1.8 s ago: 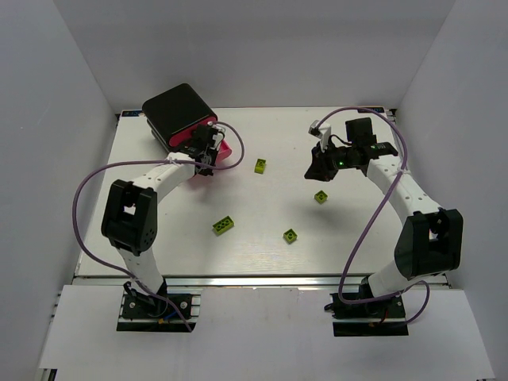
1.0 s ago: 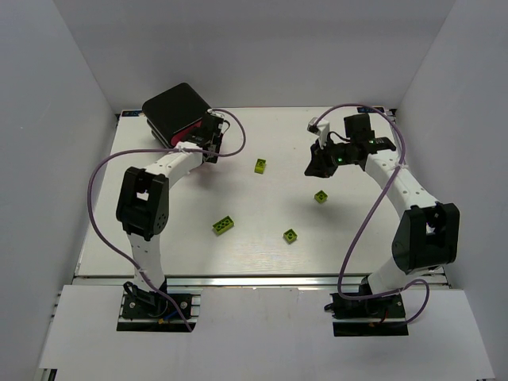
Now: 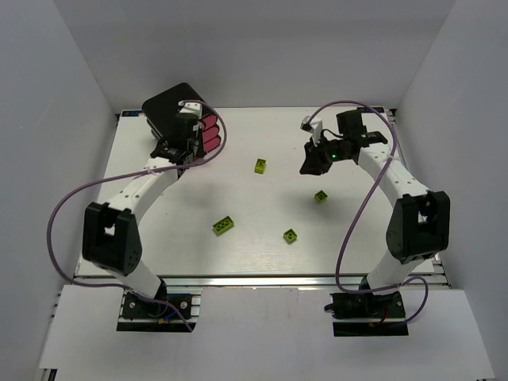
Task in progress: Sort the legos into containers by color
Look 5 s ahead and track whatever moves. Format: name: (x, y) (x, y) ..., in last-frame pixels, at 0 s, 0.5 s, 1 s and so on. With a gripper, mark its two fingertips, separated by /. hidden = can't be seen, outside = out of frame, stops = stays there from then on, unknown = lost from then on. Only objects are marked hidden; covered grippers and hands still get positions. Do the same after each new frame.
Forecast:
pink bottom drawer: (192, 139) (192, 139) (192, 139) (192, 139) (192, 139) (192, 139) (192, 139) (194, 141) (197, 147) (200, 151) (202, 154)
robot's left gripper: (196, 144)/(196, 144) (182, 178)/(202, 170) (191, 166)/(206, 156) (195, 153)/(210, 145) (196, 151)/(209, 144) (195, 152)/(209, 144) (199, 151)/(205, 148) (200, 155)/(206, 152) (208, 168)/(214, 165) (197, 180)/(216, 170) (195, 189)/(198, 187)
robot's right gripper: (300, 172)/(301, 169) (256, 161)/(262, 155) (255, 160)/(261, 155) (265, 153)/(272, 149) (270, 150)/(277, 147) (272, 150)/(278, 146) (273, 150)/(280, 146) (273, 150)/(280, 146) (273, 150)/(279, 146) (273, 157)/(287, 148) (309, 173)/(318, 167)

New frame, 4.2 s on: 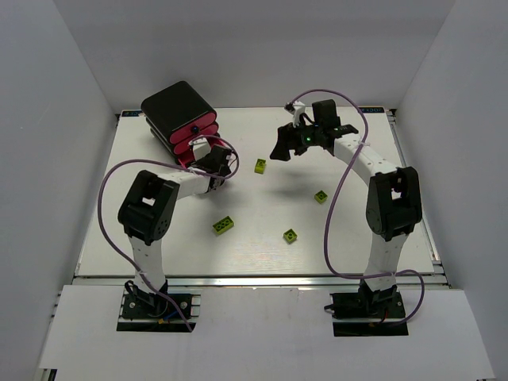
small square lime brick: (321, 197) (321, 197) (321, 197) (321, 197) (319, 196) hidden hidden (206, 157) stops
robot's left gripper: (201, 178)/(218, 169) (196, 178)/(209, 171) (190, 207)/(206, 196) (190, 217)/(209, 205) (190, 219)/(208, 206) (192, 230)/(208, 216) (189, 232)/(205, 217) (193, 232)/(210, 217) (207, 217)/(225, 216) (216, 216)/(233, 226) (218, 213)/(225, 218)
robot's right gripper: (271, 156)/(284, 148) (287, 166)/(302, 156) (314, 185)/(329, 175) (316, 200)/(331, 189) (316, 199)/(322, 194) (251, 153)/(255, 146) (198, 150)/(203, 144) (197, 152)/(206, 141) (236, 142)/(246, 130) (280, 174)/(285, 155) (286, 174)/(291, 156)

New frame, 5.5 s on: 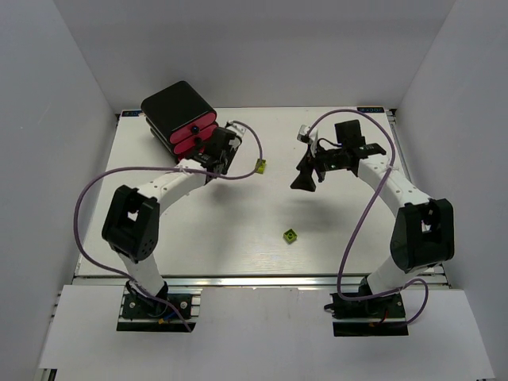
small square lime brick: (290, 236) (290, 236) (290, 236) (290, 236) hidden hidden hidden hidden hidden hidden (220, 151)
robot's left gripper: (212, 159)/(220, 163) (195, 149)/(202, 153) (186, 145)/(202, 151) (193, 150)/(203, 151) (187, 204)/(203, 200) (184, 212)/(199, 207) (182, 216)/(196, 210) (179, 224)/(193, 216) (180, 224)/(194, 216) (181, 222)/(195, 214) (182, 218)/(197, 211)
robot's right gripper: (290, 186)/(296, 169) (295, 191)/(301, 173) (297, 198)/(302, 177) (308, 238)/(296, 216) (295, 248)/(281, 228) (289, 238)/(284, 230) (224, 159)/(226, 151) (213, 156)/(219, 151) (206, 145)/(212, 140) (211, 150)/(218, 145) (261, 142)/(270, 138)

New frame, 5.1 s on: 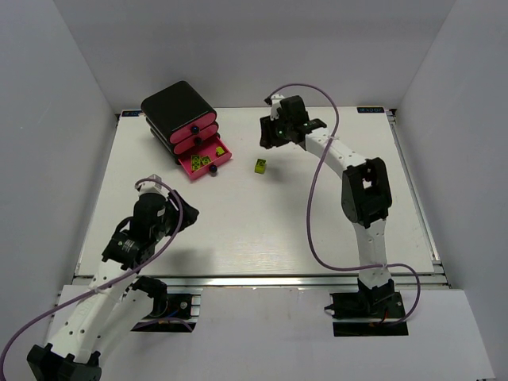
pink bottom drawer: (203, 156) (203, 156) (203, 156) (203, 156) (203, 156) (203, 156) (203, 156) (203, 156) (203, 156) (199, 150) (193, 141)
stepped lime brick: (260, 166) (260, 166) (260, 167) (227, 143) (202, 140) hidden hidden hidden hidden hidden hidden
robot's left gripper: (182, 218)/(197, 211) (183, 217)/(197, 210) (183, 219)/(197, 212) (183, 219)/(197, 211) (183, 219)/(197, 211) (183, 221)/(197, 213) (187, 218)/(195, 213) (203, 204)/(203, 204) (218, 169)/(218, 169) (218, 175)/(218, 175) (204, 161)/(211, 166)
robot's right gripper: (260, 144)/(271, 141) (255, 161)/(270, 161) (256, 164)/(264, 163) (229, 152)/(234, 146) (195, 138)/(199, 131) (198, 143)/(204, 133) (207, 152)/(212, 145) (258, 110)/(258, 110) (286, 148)/(286, 148) (293, 142)/(293, 142) (293, 141)/(293, 141)

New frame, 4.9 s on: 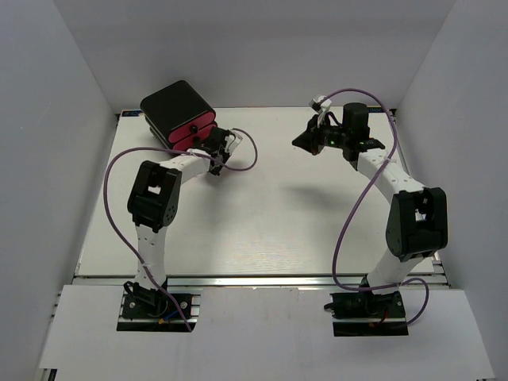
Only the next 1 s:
robot's left gripper: (208, 166)/(212, 169) (196, 155)/(206, 162) (205, 166)/(209, 168)

